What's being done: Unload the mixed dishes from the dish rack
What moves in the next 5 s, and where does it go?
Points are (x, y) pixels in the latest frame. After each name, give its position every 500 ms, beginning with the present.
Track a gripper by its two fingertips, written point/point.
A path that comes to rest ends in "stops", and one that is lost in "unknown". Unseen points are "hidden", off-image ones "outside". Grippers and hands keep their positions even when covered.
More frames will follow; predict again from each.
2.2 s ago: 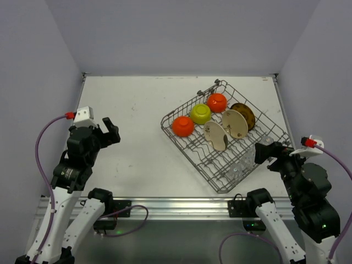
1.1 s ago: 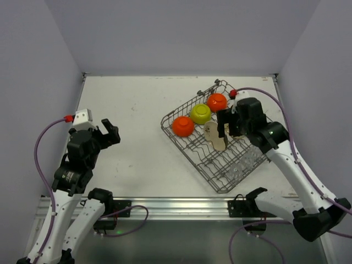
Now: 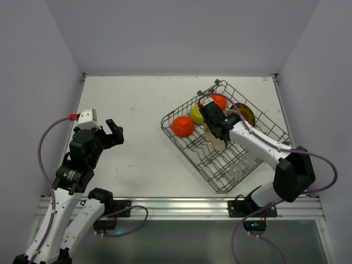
cream plate with dark patch: (216, 136) (216, 136) (215, 136) (219, 130) (203, 128) (182, 133) (163, 124) (144, 109) (130, 121) (126, 124) (129, 117)
robot's left gripper: (101, 133)/(121, 128) (101, 133)/(122, 128) (102, 133)/(122, 129) (102, 133)/(122, 129) (122, 126)/(139, 128) (158, 124)/(162, 132) (162, 126)/(162, 126) (132, 110)/(132, 110) (110, 130)/(110, 130) (116, 133)/(116, 133) (121, 120)/(121, 119)
robot's right gripper: (221, 131)/(226, 128) (223, 130)/(224, 129) (223, 131)/(224, 130) (228, 124)/(229, 124) (219, 123)/(220, 123) (196, 133)/(197, 133) (190, 133)/(192, 132) (207, 130)/(220, 127) (223, 143)/(236, 139) (220, 147)/(235, 143) (216, 149)/(231, 146)

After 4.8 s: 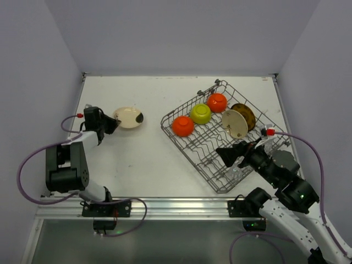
beige plate with small motifs: (235, 124) (235, 124) (235, 124) (235, 124) (235, 124) (235, 124) (235, 124) (235, 123) (235, 113) (217, 115) (198, 137)
robot's left gripper: (119, 122)/(120, 122) (121, 125)/(126, 115) (110, 125)/(120, 111) (108, 125)/(125, 118) (109, 134)/(128, 131) (113, 135)/(132, 133) (114, 135)/(133, 134) (114, 135)/(133, 134) (114, 135)/(133, 134) (114, 133)/(133, 133) (141, 124)/(153, 127)
robot's right gripper: (217, 148)/(232, 145) (211, 148)/(227, 146) (214, 134)/(232, 133) (230, 113)/(251, 113) (230, 113)/(243, 108) (237, 116)/(244, 112) (240, 115)/(242, 114) (242, 114)/(243, 113) (246, 105)/(246, 104) (234, 113)/(235, 113) (212, 136)/(213, 136)

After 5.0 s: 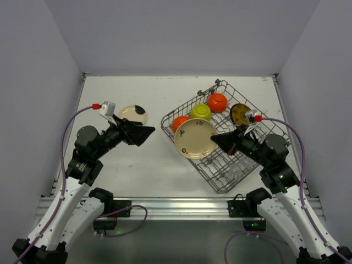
beige plate with small motifs: (196, 139) (191, 138) (187, 132) (155, 123) (130, 117) stops
robot's left gripper: (142, 123)/(154, 127) (175, 134)/(180, 138) (173, 128)/(174, 128) (112, 111)/(112, 111) (118, 121)/(122, 116) (114, 122)/(125, 109) (116, 112)/(131, 104) (117, 132)/(135, 132) (122, 134)/(140, 135) stops
robot's right gripper: (212, 136)/(212, 136) (206, 135)/(206, 135) (204, 139)/(213, 132) (215, 141)/(228, 137) (218, 145)/(232, 140) (218, 136)/(234, 135) (235, 113)/(257, 114) (238, 114)/(256, 105) (244, 112)/(254, 105) (248, 110)/(253, 107) (250, 111)/(251, 109)

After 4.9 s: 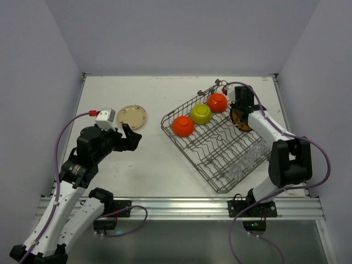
yellow patterned plate with brown rim: (243, 117) (242, 117) (244, 114) (229, 110) (192, 118) (177, 127) (160, 121) (119, 112) (125, 116) (129, 117) (131, 117)
robot's left gripper: (123, 134)/(141, 135) (123, 134)/(141, 135) (123, 134)/(141, 135) (125, 135)/(143, 137) (152, 123)/(162, 129) (164, 122)/(164, 122) (146, 118)/(146, 118) (111, 118)/(111, 118) (115, 119)/(116, 119) (113, 124)/(121, 112) (118, 112)/(133, 102)
robot's right gripper: (250, 111)/(251, 110) (250, 111)/(251, 110) (253, 107)/(254, 106) (251, 97)/(252, 97) (196, 131)/(196, 131) (191, 128)/(191, 128) (194, 128)/(201, 127) (213, 135)/(223, 133) (216, 147)/(228, 141) (213, 150)/(225, 143) (214, 139)/(228, 141)

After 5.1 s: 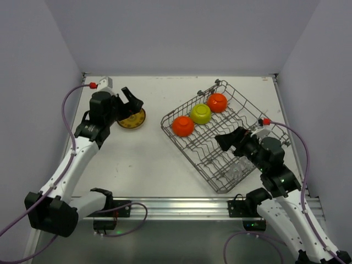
robot's left gripper: (125, 109)/(141, 102) (139, 119)/(155, 118) (153, 118)/(163, 117) (159, 117)/(163, 116) (160, 117)/(164, 117) (160, 118)/(164, 118) (163, 121)/(163, 121) stops
robot's right gripper: (216, 137)/(230, 140) (211, 130)/(218, 139) (208, 123)/(214, 134) (214, 124)/(221, 134) (212, 126)/(219, 135) (211, 127)/(218, 136) (209, 127)/(216, 136) (198, 128)/(204, 139) (189, 118)/(195, 131) (188, 121)/(194, 134) (186, 119)/(193, 132)

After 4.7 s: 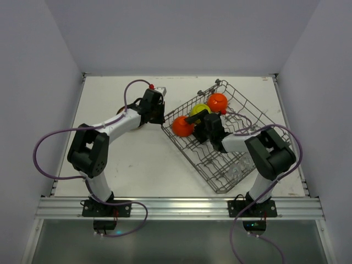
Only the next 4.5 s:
robot's right gripper: (186, 120)/(193, 132) (186, 118)/(193, 130) (184, 118)/(192, 129) (184, 118)/(191, 128) (182, 115)/(188, 123) (182, 119)/(185, 123) (181, 119)/(183, 121) (183, 119)/(184, 120) (184, 112)/(184, 112) (183, 124)/(189, 127)

